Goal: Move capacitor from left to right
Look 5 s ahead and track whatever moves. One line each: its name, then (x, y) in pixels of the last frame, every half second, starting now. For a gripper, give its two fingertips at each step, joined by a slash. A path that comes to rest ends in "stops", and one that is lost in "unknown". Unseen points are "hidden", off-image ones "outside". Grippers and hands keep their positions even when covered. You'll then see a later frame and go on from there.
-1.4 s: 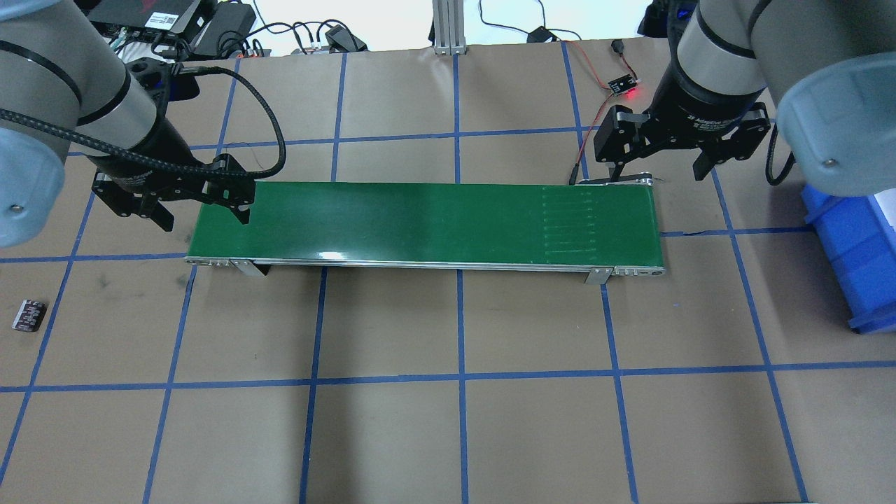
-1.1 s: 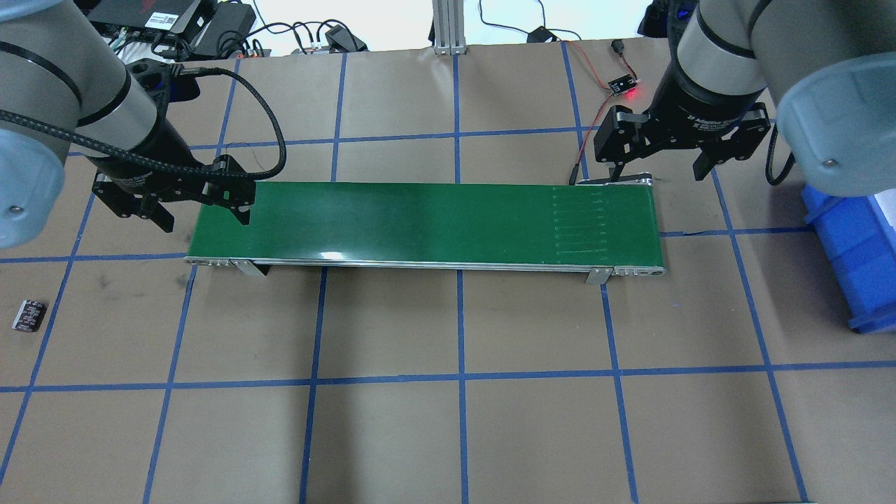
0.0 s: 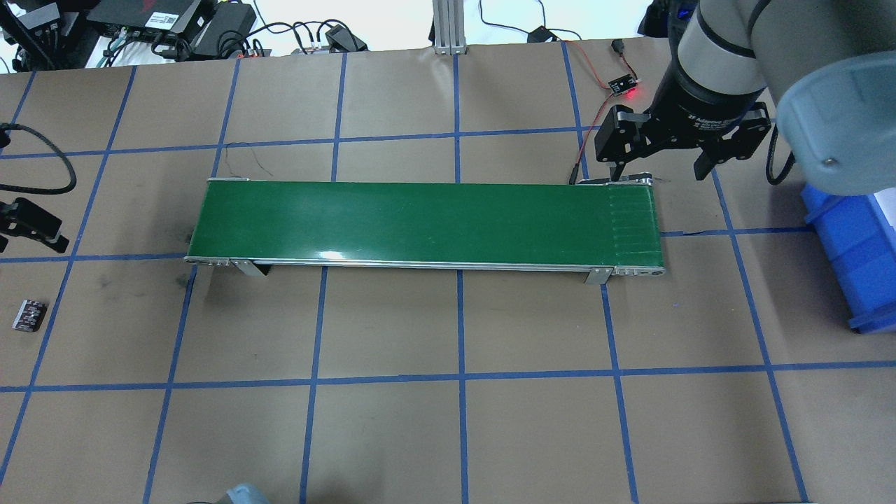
small black capacitor: (29, 315) (29, 315) (29, 315) (29, 315) (29, 315) (29, 313) (20, 287) (65, 232) (141, 191) (202, 191) (214, 202)
robot's left gripper: (8, 249)/(63, 249) outside/(19, 292) outside/(20, 315) outside/(36, 321) (6, 319)/(41, 324) (15, 323)/(39, 325) (7, 313)/(23, 313) (58, 238)/(78, 239) (140, 196)/(158, 196) (204, 198)/(220, 197) (213, 215)/(230, 214)

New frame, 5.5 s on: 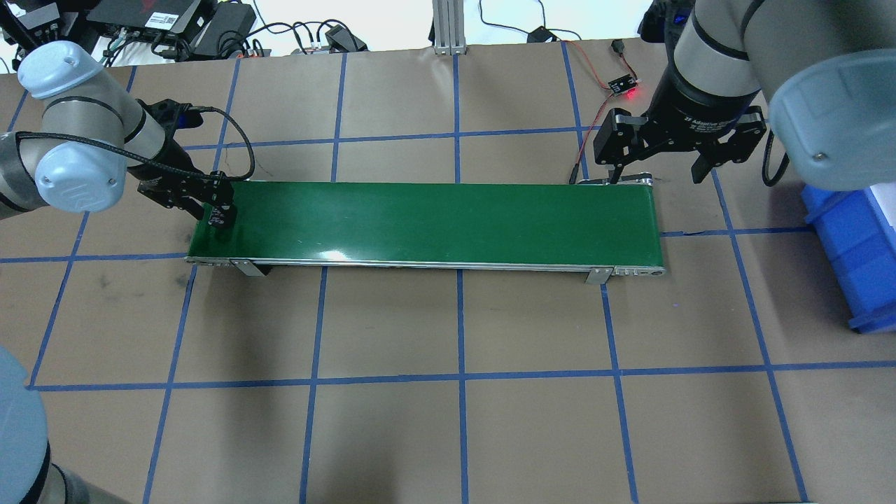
small black capacitor: (221, 214) (252, 213) (277, 213) (300, 213) (326, 213) (351, 213) (376, 214) (401, 214) (426, 214) (450, 214) (476, 214)
robot's left gripper: (206, 218)/(233, 216) (200, 212)/(250, 206) (162, 236)/(221, 231) (125, 245)/(190, 243) (117, 245)/(184, 242) (119, 249)/(187, 247) (122, 249)/(189, 247) (124, 251)/(191, 248) (119, 251)/(187, 249) (106, 249)/(175, 248) (106, 249)/(175, 250)
robot's right gripper: (621, 174)/(700, 172) (620, 175)/(700, 173) (611, 172)/(688, 172) (585, 172)/(650, 170) (580, 183)/(640, 180) (576, 180)/(634, 178) (562, 189)/(615, 194) (565, 191)/(615, 199) (566, 193)/(616, 201) (559, 197)/(609, 208) (555, 199)/(606, 209)

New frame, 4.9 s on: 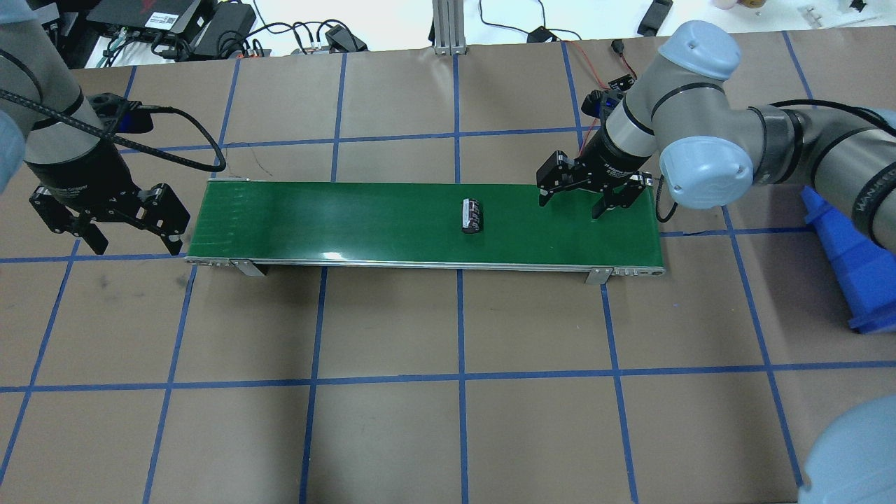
small black capacitor: (472, 214) (498, 215) (524, 216) (550, 217) (577, 217) (609, 204) (707, 170) hidden hidden hidden hidden
robot's left gripper: (107, 250)/(176, 251) (101, 247)/(171, 249) (100, 245)/(170, 246) (100, 245)/(170, 247) (95, 248)/(165, 251) (99, 250)/(168, 253) (99, 251)/(168, 254) (99, 248)/(169, 251) (98, 249)/(168, 252) (100, 246)/(170, 249) (138, 234)/(207, 240)
robot's right gripper: (555, 199)/(605, 209) (552, 201)/(601, 210) (547, 205)/(596, 212) (558, 210)/(607, 214) (571, 213)/(617, 215) (605, 204)/(625, 203) (682, 155)/(704, 150) (889, 141)/outside outside outside outside

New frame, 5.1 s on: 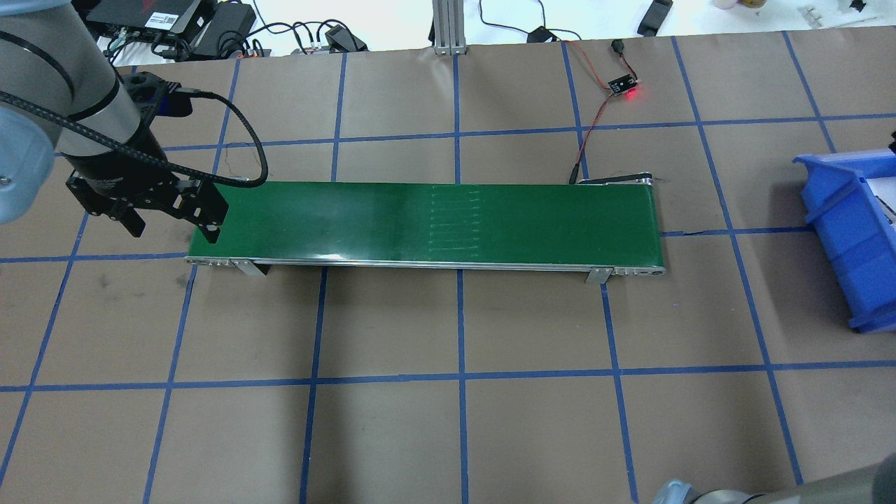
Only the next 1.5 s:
robot's left gripper: (143, 233)/(212, 238) (163, 221)/(230, 228) stops
robot's right gripper: outside (767, 113)/(841, 90) (643, 154)/(721, 139) (635, 161)/(714, 146)

